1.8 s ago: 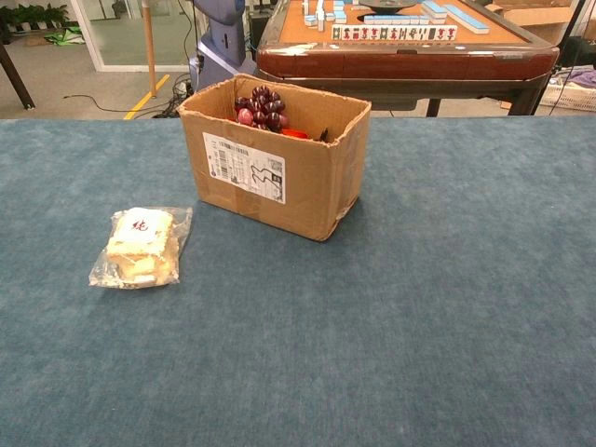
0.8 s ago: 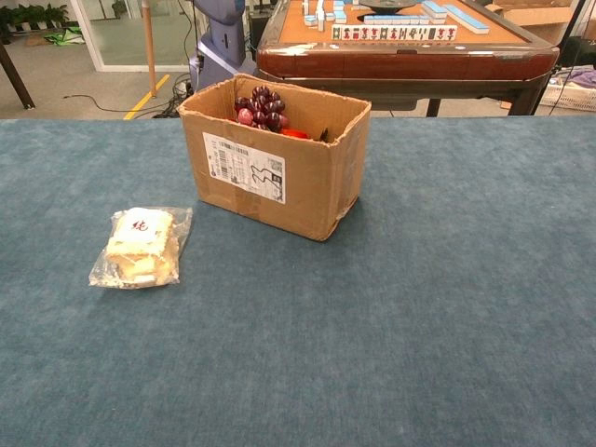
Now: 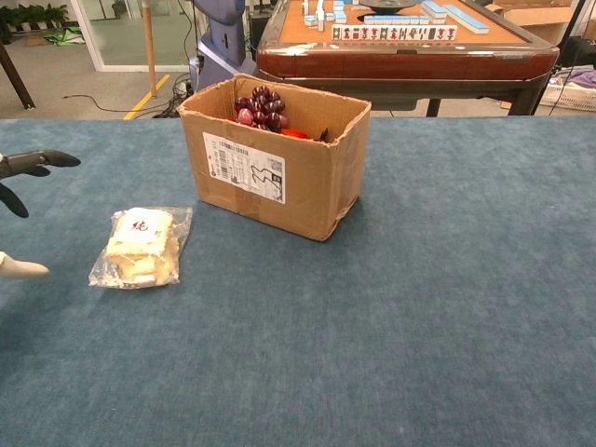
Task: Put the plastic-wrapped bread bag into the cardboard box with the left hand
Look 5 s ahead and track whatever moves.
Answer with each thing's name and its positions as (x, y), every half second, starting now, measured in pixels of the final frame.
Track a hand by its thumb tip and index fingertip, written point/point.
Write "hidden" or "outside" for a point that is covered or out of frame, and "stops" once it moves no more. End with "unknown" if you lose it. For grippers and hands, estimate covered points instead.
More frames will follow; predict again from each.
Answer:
white and black robot hand: (47, 271)/(79, 163) (87, 271)/(115, 169) (95, 277)/(121, 180) (97, 277)/(119, 185) (89, 264)/(106, 177) (78, 240)/(95, 153) (100, 240)/(120, 151) (114, 255)/(132, 167) (116, 259)/(130, 176) (115, 258)/(133, 173) (128, 267)/(151, 181)

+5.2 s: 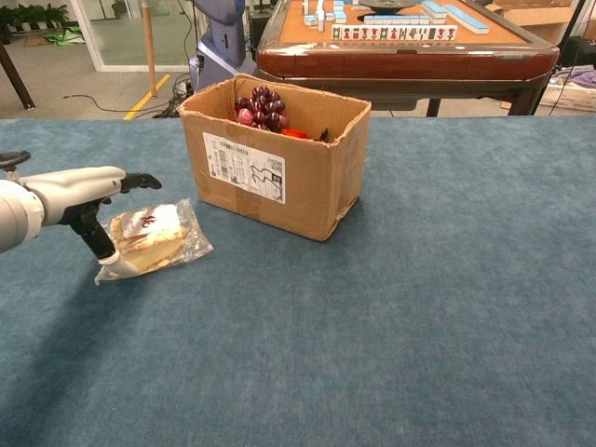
plastic-wrapped bread bag: (150, 239) (151, 239) (152, 236) (132, 220) (89, 185) (60, 133) (67, 81) (153, 61) (234, 75) (260, 96) (270, 104)
white and black robot hand: (137, 272)/(160, 186) (136, 279)/(153, 195) (135, 266)/(142, 206) (116, 246)/(118, 191) (73, 213)/(76, 154) (45, 161)/(48, 99) (50, 110)/(53, 45) (133, 90)/(143, 21) (210, 100)/(233, 30) (232, 115)/(265, 53) (227, 112)/(269, 52)

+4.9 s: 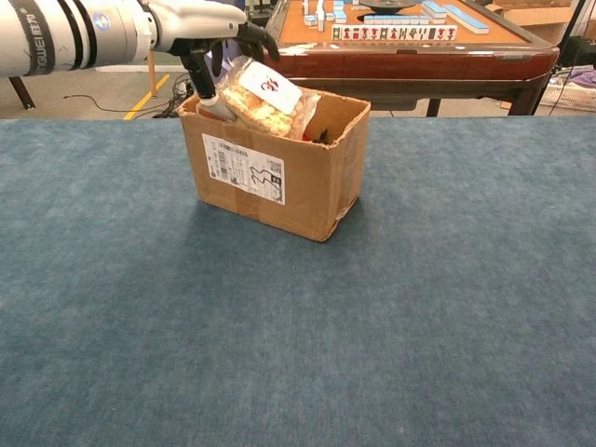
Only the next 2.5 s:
plastic-wrapped bread bag: (264, 102) (292, 113) (308, 119) stops
white and black robot hand: (235, 117)/(277, 58) (197, 92)/(239, 27) (118, 88)/(161, 19) outside outside outside

